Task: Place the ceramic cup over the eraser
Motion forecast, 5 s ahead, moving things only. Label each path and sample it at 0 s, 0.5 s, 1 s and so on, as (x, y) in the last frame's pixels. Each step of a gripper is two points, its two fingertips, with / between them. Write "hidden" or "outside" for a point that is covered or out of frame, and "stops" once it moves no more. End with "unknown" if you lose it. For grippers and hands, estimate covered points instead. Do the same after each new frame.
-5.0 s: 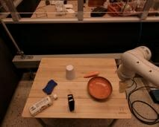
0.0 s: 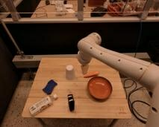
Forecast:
robot's right gripper: (85, 73)/(78, 59) (79, 73)/(72, 59) (76, 73)/(68, 60) (74, 74)/(66, 62) (73, 76)/(66, 63) (72, 76)/(65, 64) (70, 77)/(64, 65) (69, 78)/(64, 65) (68, 78)/(63, 66) (68, 79)/(63, 66) (67, 79)/(62, 67)

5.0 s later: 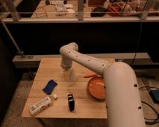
robot's right gripper: (67, 79)/(62, 67) (66, 79)/(62, 67) (65, 77)/(62, 69) (63, 73)/(62, 71) (63, 73)/(62, 71) (64, 77)/(62, 69) (63, 74)/(62, 71) (63, 74)/(62, 72) (63, 76)/(61, 71) (63, 76)/(61, 72) (64, 76)/(60, 66)

